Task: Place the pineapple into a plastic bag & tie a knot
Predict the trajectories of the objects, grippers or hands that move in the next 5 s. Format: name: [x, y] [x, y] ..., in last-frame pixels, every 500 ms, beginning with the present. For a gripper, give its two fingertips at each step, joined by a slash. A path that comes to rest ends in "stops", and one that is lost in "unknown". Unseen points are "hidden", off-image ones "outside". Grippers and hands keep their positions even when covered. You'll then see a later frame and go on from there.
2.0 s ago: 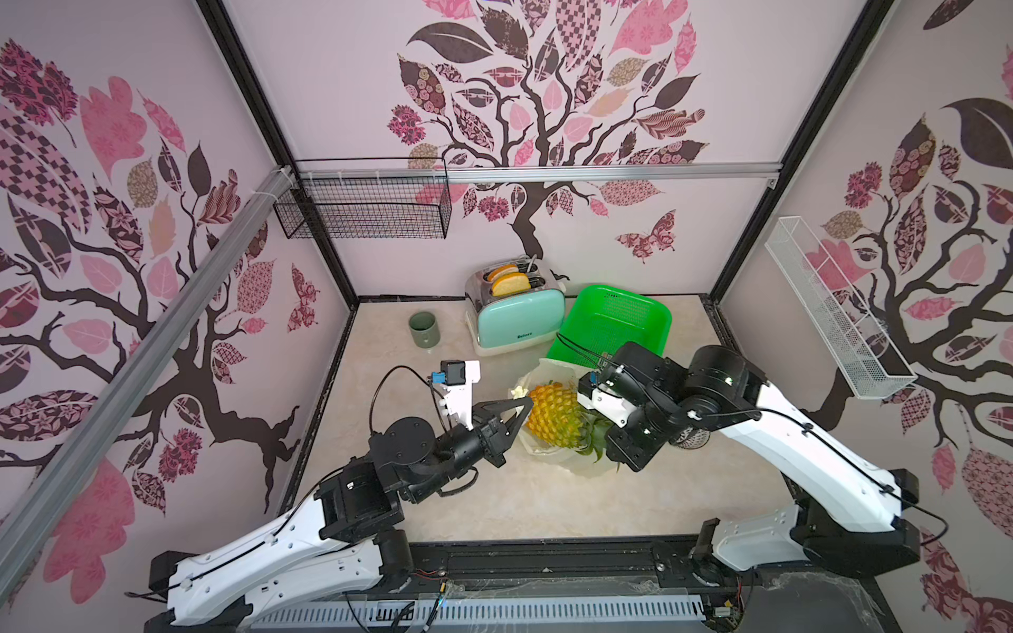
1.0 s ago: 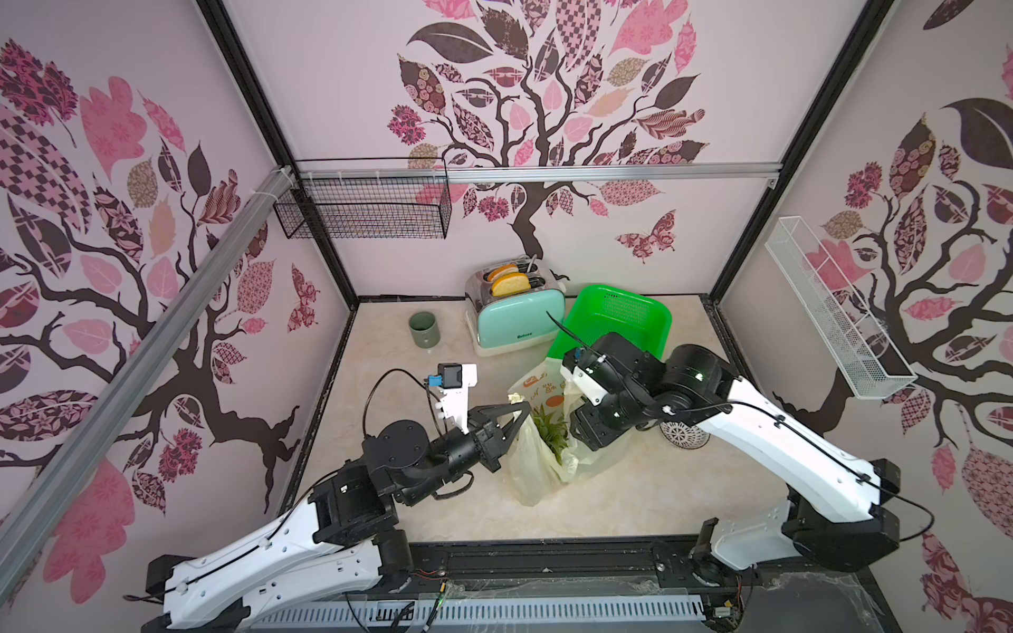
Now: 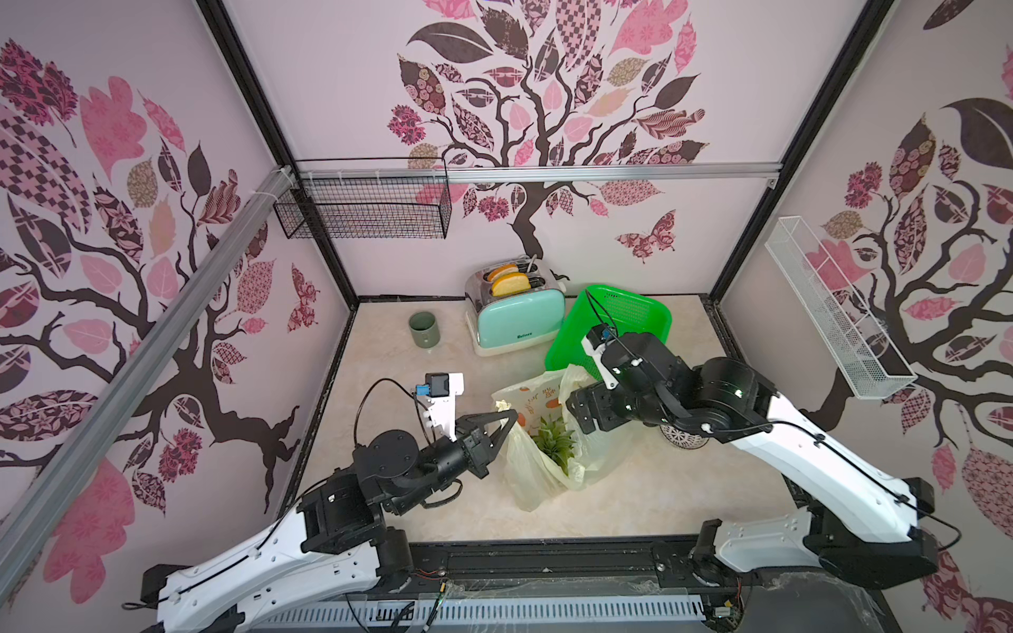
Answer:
yellow pineapple with green crown: [551, 446] [551, 448] [549, 448] [548, 459] [548, 454] [542, 449] [536, 445] stops
robot's left gripper: [517, 414]/[518, 414] [518, 414]/[518, 414] [509, 411]/[509, 411] [515, 452]/[515, 452] [499, 429]/[499, 429] [511, 383]/[512, 383] [520, 409]/[521, 409] [514, 409]/[514, 410] [516, 410]/[516, 410] [512, 407]/[513, 407] [507, 401]/[523, 416]
robot's right gripper: [568, 404]/[609, 385] [558, 427]/[591, 412] [572, 387]/[576, 387] [635, 426]/[635, 426] [626, 400]/[627, 399] [608, 366]/[608, 366] [601, 397]/[609, 392] [641, 413]/[674, 370] [593, 382]/[630, 345] [596, 373]/[604, 364] [596, 378]/[596, 377]

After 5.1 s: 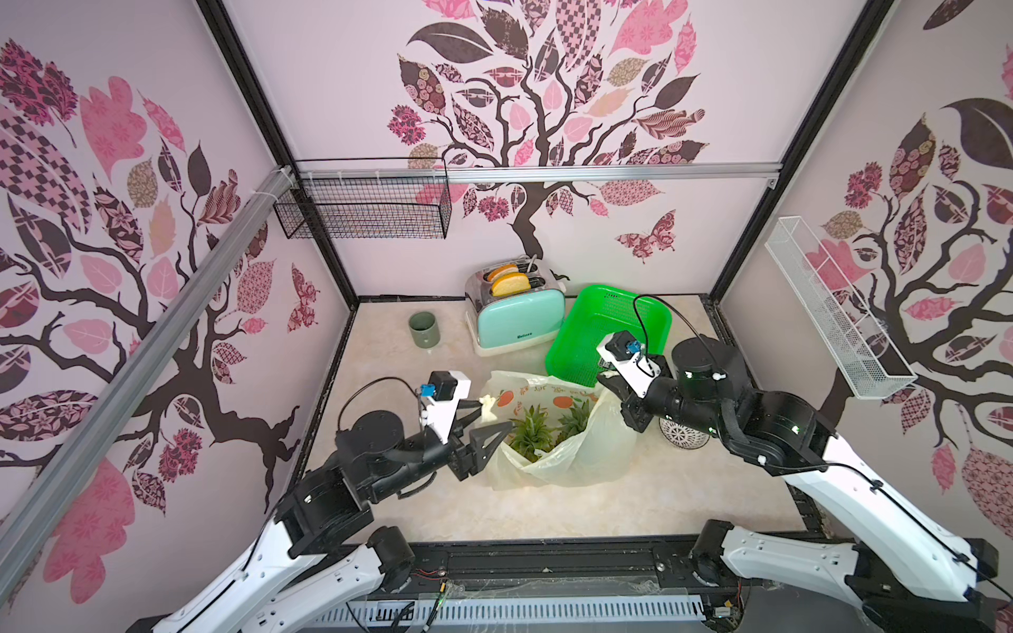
robot's left gripper: [492, 404]/[513, 425] [464, 404]/[500, 439] [490, 394]/[520, 443] [515, 400]/[537, 453] [491, 400]/[512, 455] [494, 424]/[503, 484] [497, 433]/[501, 469] [509, 430]/[509, 431] [542, 384]/[543, 385] [563, 380]/[568, 383] [530, 376]/[552, 399]
robot's right gripper: [597, 377]/[598, 377] [599, 383]/[599, 382] [597, 393]/[598, 393] [597, 397]/[597, 397] [597, 399]/[597, 398] [598, 399]/[598, 399] [599, 400]/[599, 400] [597, 400]/[597, 399] [555, 419]/[555, 419] [539, 426]/[539, 425] [539, 421]/[539, 420]

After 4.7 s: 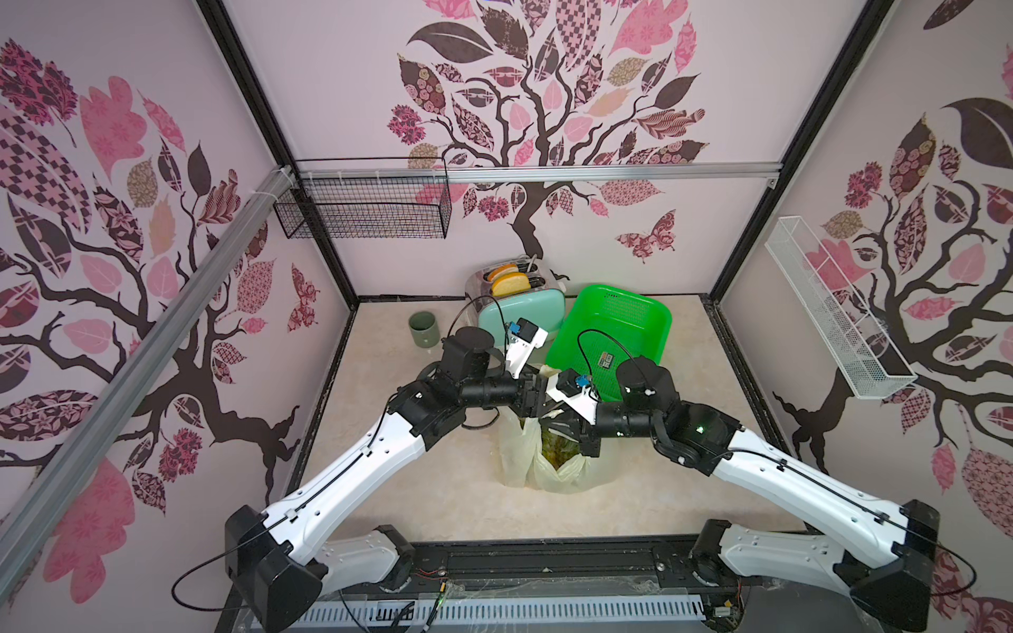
robot's left gripper: [555, 380]/[570, 391] [522, 384]/[543, 417] [527, 391]/[541, 423] [539, 409]/[539, 410] [543, 415]/[543, 416] [542, 413]/[545, 433] [544, 410]/[548, 435] [547, 412]/[550, 438] [551, 423]/[552, 429] stops
robot's right gripper: [539, 422]/[539, 422] [538, 423]/[538, 423] [538, 428]/[538, 427] [551, 425]/[551, 424] [534, 408]/[534, 408] [529, 403]/[529, 402] [528, 401]/[528, 401] [525, 407]/[525, 406] [524, 414]/[524, 409] [561, 399]/[572, 370] [537, 387]/[558, 375]

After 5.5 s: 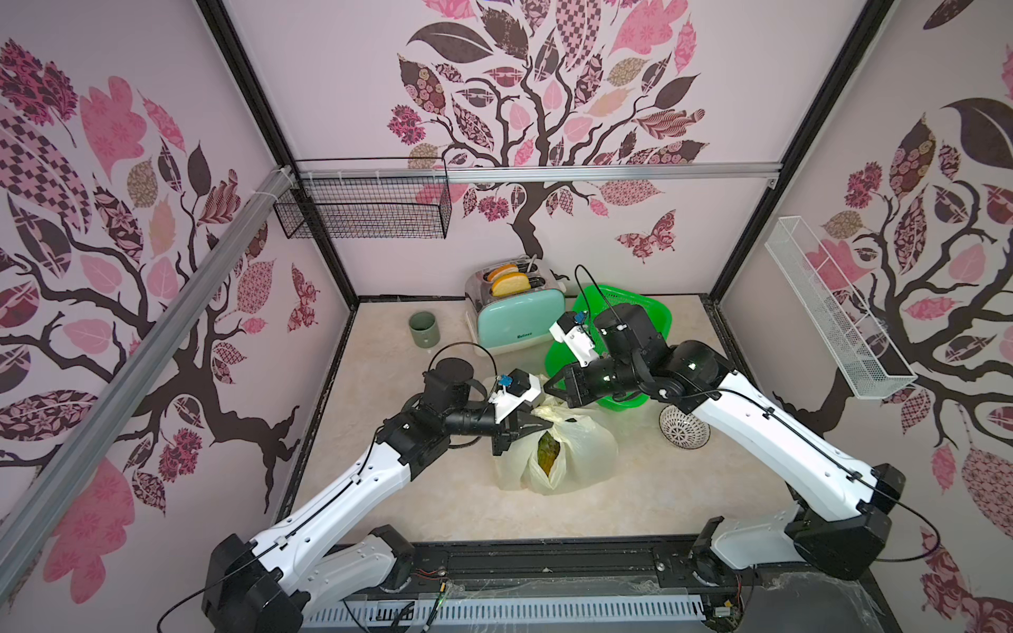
robot's left gripper: [552, 423]/[552, 423] [543, 401]/[555, 433] [536, 389]/[551, 440] [560, 391]/[563, 441] [558, 415]/[558, 416] [543, 406]/[544, 407] [542, 403]/[542, 404] [544, 398]/[544, 399] [543, 400]/[543, 401] [542, 406]/[542, 406] [536, 413]/[536, 414]
robot's right gripper: [544, 389]/[544, 389] [544, 392]/[545, 392] [545, 393]/[545, 392] [545, 393]/[545, 393] [547, 393]/[548, 392] [561, 381]/[561, 381] [580, 386]/[581, 386] [550, 445]/[550, 444] [557, 452]/[557, 452] [564, 448]/[564, 448] [557, 425]/[557, 425]

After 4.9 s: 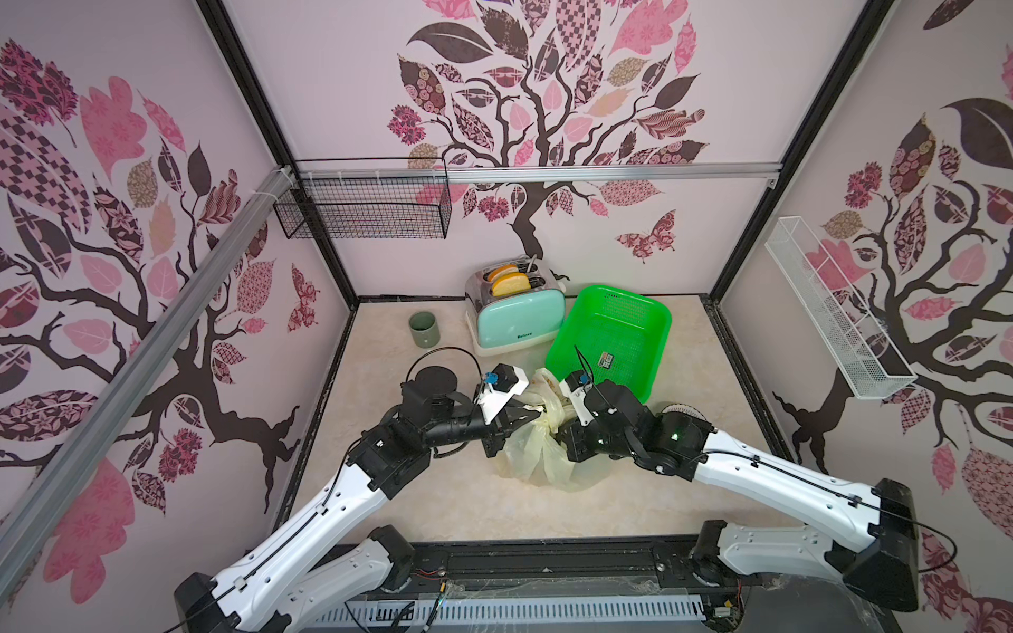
robot's left gripper: [539, 412]/[539, 412] [526, 396]/[541, 428] [544, 381]/[555, 430] [547, 402]/[552, 428] [544, 408]/[549, 427] [545, 416]/[546, 417] [545, 414]/[546, 415] [545, 414]/[545, 415] [544, 417]/[545, 417] [540, 426]/[540, 426] [546, 439]/[551, 464]
robot's right gripper: [557, 431]/[558, 431] [549, 418]/[550, 418] [545, 426]/[546, 426] [545, 426]/[545, 426] [542, 420]/[542, 420] [550, 424]/[562, 422] [572, 410]/[588, 424] [550, 402]/[560, 428] [545, 400]/[551, 413] [538, 402]/[538, 403] [547, 388]/[547, 388]

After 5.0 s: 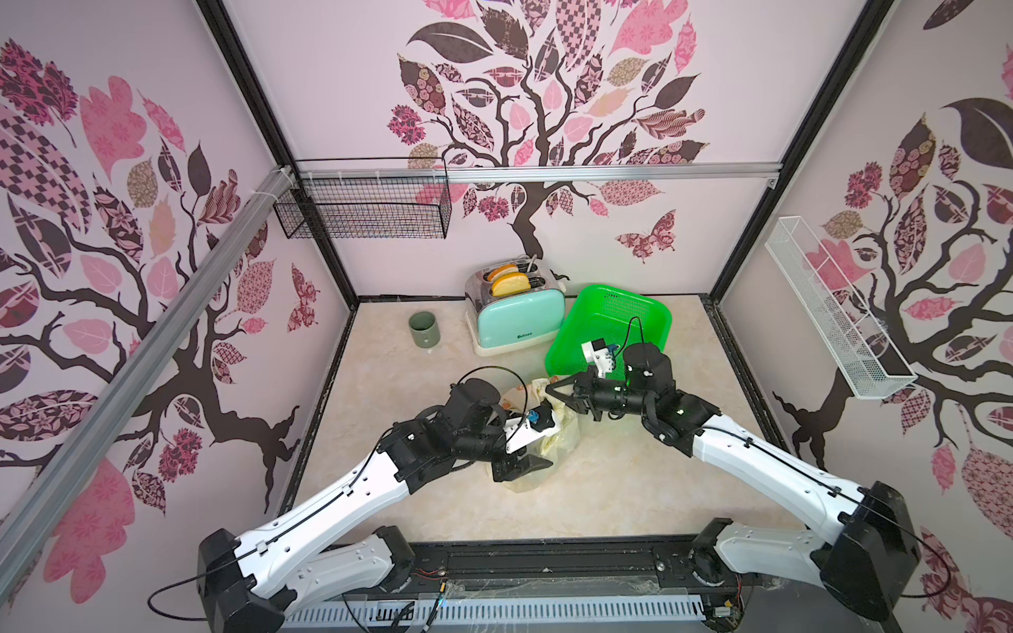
robot's left gripper: [546, 439]/[551, 464] [529, 417]/[537, 443] [535, 431]/[537, 439] [540, 453]/[540, 454] [537, 454]/[538, 460] [533, 405]/[536, 413] [529, 426]/[530, 427] [526, 420]/[532, 435] [529, 416]/[535, 433] [530, 426]/[531, 426] [528, 424]/[528, 425]
robot's right gripper: [547, 388]/[547, 388] [544, 402]/[544, 402] [539, 404]/[542, 407] [530, 416]/[532, 418] [528, 412]/[528, 413] [529, 415]/[530, 415] [530, 414]/[530, 414] [531, 413]/[531, 414] [525, 419]/[526, 419] [525, 418]/[527, 420] [549, 412]/[562, 413]

